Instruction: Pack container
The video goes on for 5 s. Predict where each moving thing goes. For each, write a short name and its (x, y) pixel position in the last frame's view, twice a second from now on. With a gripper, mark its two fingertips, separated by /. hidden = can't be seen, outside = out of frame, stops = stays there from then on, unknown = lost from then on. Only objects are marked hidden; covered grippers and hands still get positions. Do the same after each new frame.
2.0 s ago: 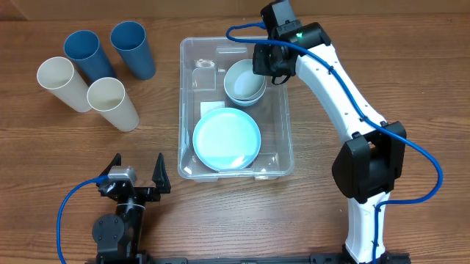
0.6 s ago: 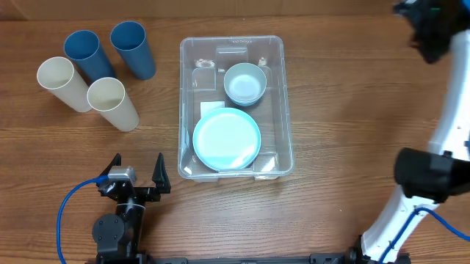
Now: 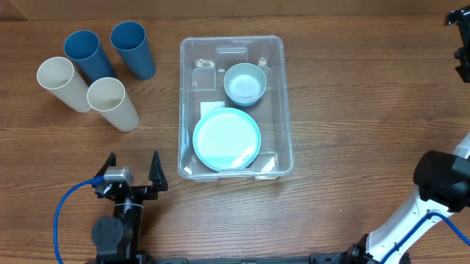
cream cup: (113, 104) (113, 104) (112, 105) (111, 105) (115, 95) (120, 82) (202, 34) (205, 51) (204, 65) stops
robot's left gripper: (117, 154)/(156, 152) (89, 114)/(137, 109) (116, 108)/(153, 103) (114, 89)/(152, 89) (126, 100)/(139, 101) (140, 81)/(140, 81) (212, 38)/(213, 38) (220, 59)/(220, 59) (212, 68)/(213, 69) (196, 54)/(227, 63) (187, 33)/(221, 39)

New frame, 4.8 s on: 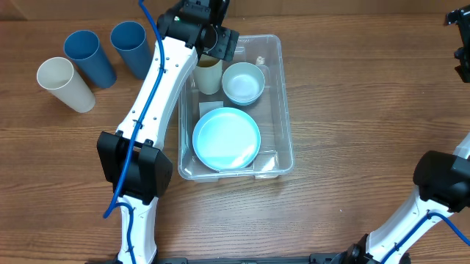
cream cup: (65, 84) (65, 84) (66, 85) (66, 85) (62, 78) (75, 56) (184, 20) (200, 34) (203, 53) (204, 58) (204, 59)
robot's left gripper: (196, 36)/(229, 46) (128, 48)/(169, 41) (52, 69)/(94, 56) (67, 82)/(102, 78) (89, 86)/(89, 86) (81, 44)/(81, 44) (205, 12)/(205, 12) (204, 48)/(204, 48) (193, 46)/(210, 54) (195, 44)/(211, 51) (107, 33)/(128, 32)

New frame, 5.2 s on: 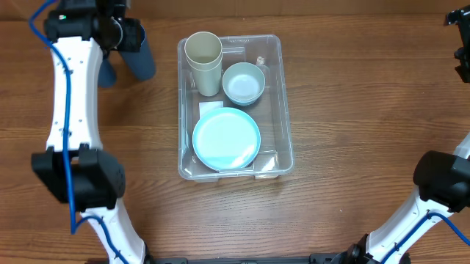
dark blue cup: (133, 50) (128, 46) hidden (201, 21) hidden hidden (204, 90) stops
robot's left gripper: (122, 37)/(141, 38) (143, 51)/(143, 51) (149, 27)/(149, 28) (212, 29)/(212, 29) (250, 81)/(250, 81) (216, 97)/(216, 97) (217, 102)/(217, 102) (211, 98)/(222, 106) (194, 51)/(225, 70) (50, 41)/(92, 30) (94, 40)/(126, 40)

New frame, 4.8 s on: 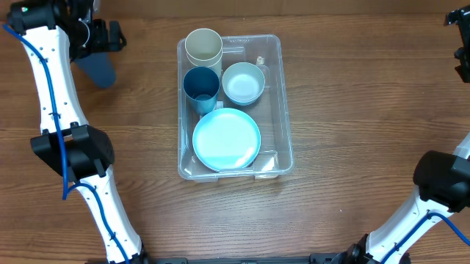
dark blue cup: (90, 59) (90, 59) (93, 61) (95, 52) (152, 55) (191, 70) (196, 80) (200, 84) stops
robot's left gripper: (93, 46)/(126, 42) (94, 45)/(121, 45) (110, 51)/(110, 51) (96, 32)/(96, 32) (160, 27)/(160, 27) (201, 67)/(201, 67) (198, 61)/(210, 69) (192, 60)/(213, 72) (182, 67)/(211, 84) (173, 68)/(217, 84) (101, 85)/(157, 103)

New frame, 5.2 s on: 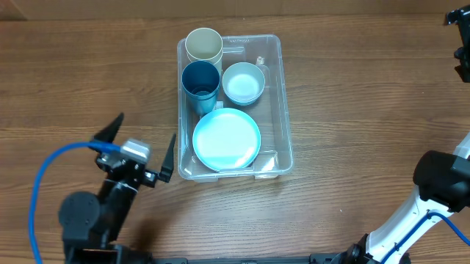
robot's left gripper: (126, 114)/(173, 133) (140, 146)/(180, 161) (142, 150)/(181, 164) stops
robot's right gripper: (446, 26)/(459, 67) (446, 26)/(459, 67) (446, 26)/(459, 67) (294, 26)/(325, 53) outside (347, 86)/(393, 87) (336, 144)/(375, 142) (324, 150)/(361, 147) stops

